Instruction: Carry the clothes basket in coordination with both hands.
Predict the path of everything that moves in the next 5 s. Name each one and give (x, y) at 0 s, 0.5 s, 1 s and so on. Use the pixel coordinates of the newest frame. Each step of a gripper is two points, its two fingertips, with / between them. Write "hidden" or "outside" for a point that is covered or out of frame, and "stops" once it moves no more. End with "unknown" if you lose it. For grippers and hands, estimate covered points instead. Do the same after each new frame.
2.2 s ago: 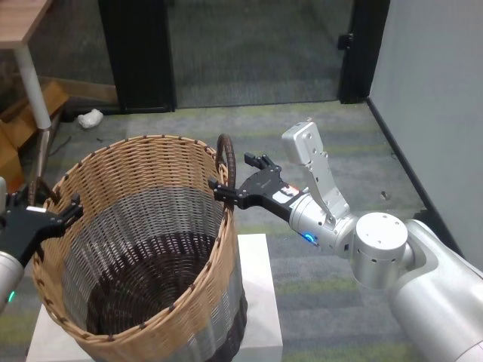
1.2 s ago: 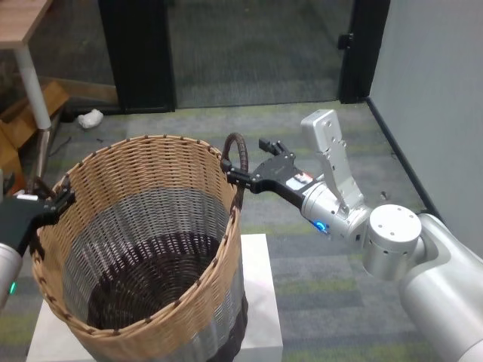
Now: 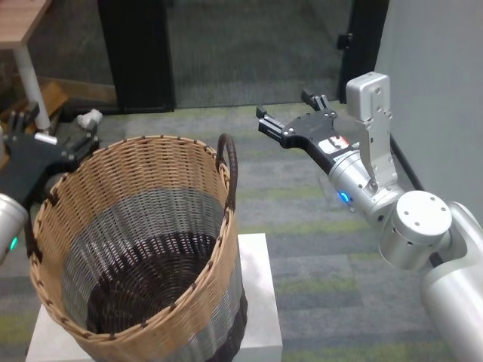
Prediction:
wicker clothes basket: (140, 250) (140, 250) (140, 250) (136, 251) (132, 252) (108, 260) (55, 279) (24, 314) hidden hidden hidden
robot's left gripper: (33, 93)/(89, 111) (44, 75)/(99, 95) (43, 75)/(98, 95) (37, 78)/(93, 97) stops
robot's right gripper: (256, 110)/(296, 95) (264, 102)/(306, 87) (270, 94)/(313, 78) (274, 88)/(319, 73) stops

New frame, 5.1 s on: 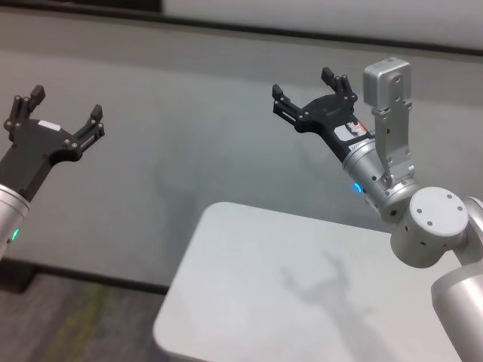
robot's left gripper: (38, 77)/(94, 96) (38, 77)/(94, 96) (38, 77)/(94, 96) (38, 77)/(94, 96) (38, 77)/(94, 96) (38, 77)/(94, 96) (38, 77)/(94, 96) (38, 77)/(94, 96) (38, 86)/(93, 104) (48, 130)/(99, 143) (60, 174)/(106, 181)
robot's right gripper: (274, 88)/(317, 73) (279, 86)/(311, 74) (288, 83)/(303, 78) (296, 83)/(299, 82) (297, 83)/(298, 82) (297, 83)/(298, 82) (297, 83)/(298, 82) (297, 83)/(298, 82) (296, 86)/(297, 85) (279, 121)/(280, 121) (265, 158)/(266, 157)

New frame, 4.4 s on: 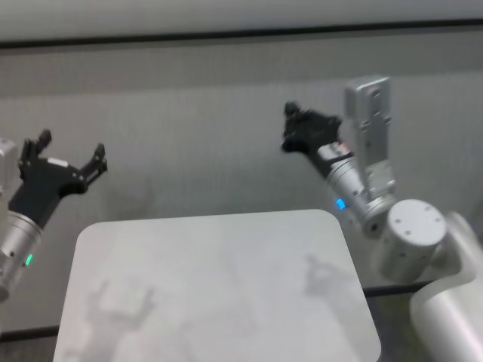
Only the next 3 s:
robot's left gripper: (45, 119)/(97, 133) (59, 169)/(105, 176) (61, 181)/(106, 186) (60, 176)/(105, 182) stops
robot's right gripper: (283, 112)/(285, 111) (266, 154)/(267, 154) (263, 160)/(266, 159) (257, 158)/(270, 154) (250, 158)/(276, 151) (244, 159)/(282, 150) (244, 160)/(283, 149)

